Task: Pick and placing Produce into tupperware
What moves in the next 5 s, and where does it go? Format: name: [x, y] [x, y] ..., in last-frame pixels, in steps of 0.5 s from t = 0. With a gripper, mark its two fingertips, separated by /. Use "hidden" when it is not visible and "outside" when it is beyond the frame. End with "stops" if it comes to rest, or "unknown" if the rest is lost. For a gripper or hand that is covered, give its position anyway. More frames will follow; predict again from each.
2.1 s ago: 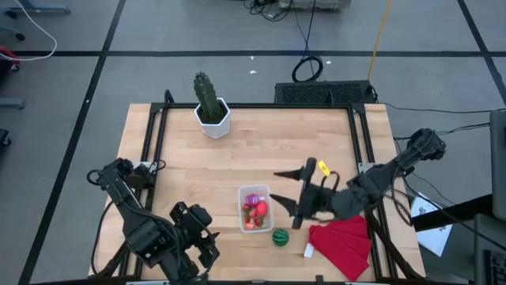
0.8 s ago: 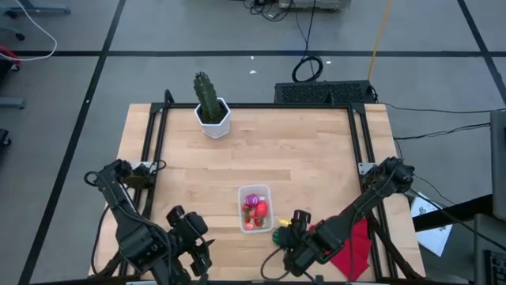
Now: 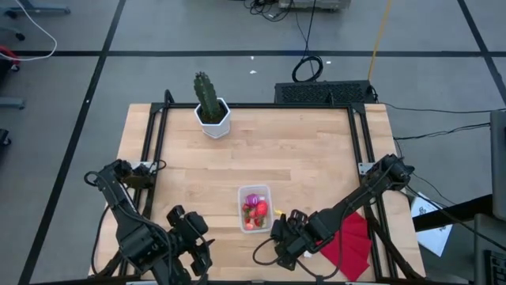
robot's right gripper: [279, 250]/[284, 234] [283, 255]/[287, 239] [282, 265]/[284, 241] [281, 263]/[282, 240] [276, 251]/[281, 230] [277, 248]/[283, 227] [276, 244]/[282, 225] [276, 244]/[282, 225] [276, 244]/[281, 225] [277, 241]/[282, 226] [278, 237]/[282, 223]

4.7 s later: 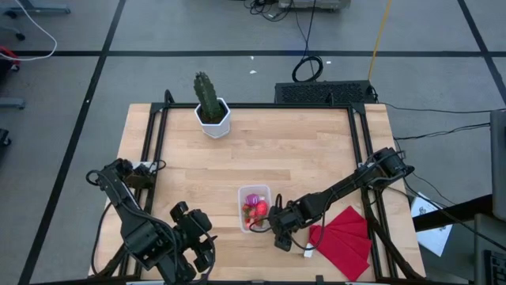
green toy watermelon: hidden hidden [268, 216] [258, 207] [256, 209] [255, 211] [254, 212] stops
robot's right gripper: [277, 240]/[282, 227] [278, 235]/[283, 221] [261, 226]/[263, 213] [253, 216]/[255, 203] [255, 217]/[257, 203] [254, 221]/[256, 207] [252, 223]/[253, 207] stops

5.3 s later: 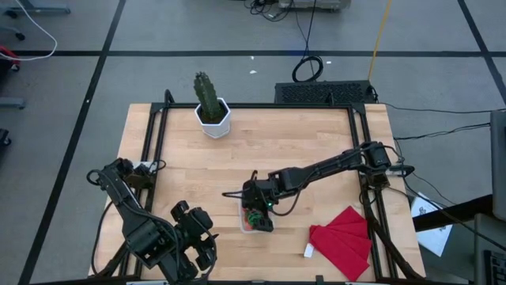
robot's left gripper: [211, 221]/[219, 235] [211, 211]/[219, 225] [185, 198]/[189, 214] [188, 213]/[192, 226] [215, 210]/[219, 221] [219, 194]/[221, 206] [190, 183]/[189, 196] [195, 194]/[193, 207] [203, 181]/[199, 194] [209, 169]/[205, 181] [205, 153]/[201, 165]
robot's right gripper: [252, 228]/[250, 210] [248, 223]/[245, 204] [279, 203]/[273, 182] [323, 200]/[313, 178] [327, 209]/[313, 195] [320, 201]/[309, 184] [335, 188]/[322, 170] [341, 192]/[326, 175] [343, 197]/[327, 181] [336, 199]/[322, 180] [336, 185]/[325, 164]

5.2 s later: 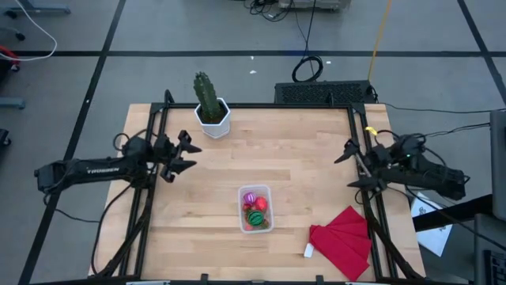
robot's left gripper: [201, 151]/[196, 163] [195, 148]/[191, 160] [186, 149]/[181, 161] [190, 152]/[186, 164] [194, 156]/[192, 168] [197, 159]/[195, 171] [198, 153]/[197, 164] [195, 145]/[198, 155] [190, 139]/[194, 147] [189, 141]/[193, 148] [195, 155]/[195, 162]
robot's right gripper: [347, 184]/[334, 162] [353, 187]/[339, 165] [354, 189]/[339, 169] [349, 189]/[334, 169] [340, 191]/[326, 172] [332, 190]/[320, 172] [331, 185]/[320, 167] [327, 177]/[319, 159] [319, 161]/[318, 145] stops

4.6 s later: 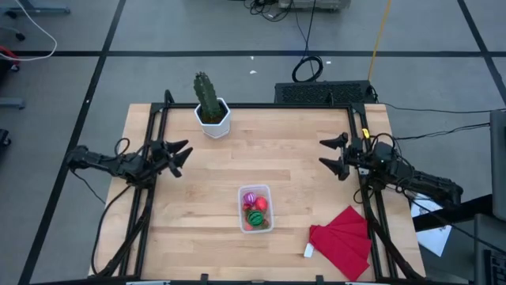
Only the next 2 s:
robot's left gripper: [189, 141]/[193, 149] [195, 156]/[196, 164] stops

